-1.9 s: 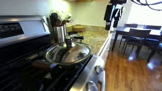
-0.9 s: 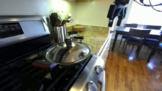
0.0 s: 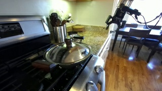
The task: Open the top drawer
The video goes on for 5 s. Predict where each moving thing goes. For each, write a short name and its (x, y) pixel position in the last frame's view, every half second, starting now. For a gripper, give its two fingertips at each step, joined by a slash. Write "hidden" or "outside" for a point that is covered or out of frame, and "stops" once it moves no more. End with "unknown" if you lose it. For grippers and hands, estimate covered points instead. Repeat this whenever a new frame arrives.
gripper: (116, 32)/(107, 30) (115, 36)/(106, 33) (115, 37)/(106, 34) (120, 42)/(111, 40) (124, 41)/(115, 39) (124, 41)/(115, 39) (123, 45)/(114, 44) (121, 47)/(113, 45) (120, 49)/(112, 48) (119, 50)/(112, 48) (117, 50)/(110, 47)

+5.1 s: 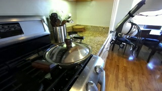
gripper: (118, 50)/(111, 47) (117, 50)/(110, 47) (116, 50)/(109, 47) (116, 51)/(109, 48) (114, 51)/(108, 48) (113, 52)/(108, 49) (110, 50)/(108, 49) (109, 50)/(108, 49) (110, 49)/(109, 49) (115, 51)/(115, 51) (116, 53)/(116, 53)

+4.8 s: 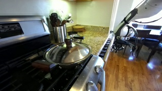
wooden spice drawer: (106, 51) (106, 51) (106, 51) (106, 51) (106, 51) (106, 51) (106, 51) (106, 51) (106, 51) (107, 52) (112, 54)
gripper: (116, 53)/(115, 53) (123, 55)/(121, 55) (135, 55)/(128, 55) (134, 47)/(125, 45) (125, 41)/(116, 38) (120, 43)/(112, 41) (119, 47)/(111, 44) (117, 48)/(110, 45) (117, 49)/(110, 46) (119, 50)/(112, 48) (128, 52)/(120, 51)

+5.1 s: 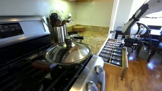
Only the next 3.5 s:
wooden spice drawer: (113, 55) (119, 56) (122, 57) (125, 58) (127, 59) stops
gripper: (131, 53)/(122, 52) (142, 55)/(132, 54) (147, 56)/(137, 55) (153, 57)/(142, 56) (156, 58)/(144, 57) (150, 53)/(139, 52) (148, 46)/(137, 44) (149, 43)/(137, 41)

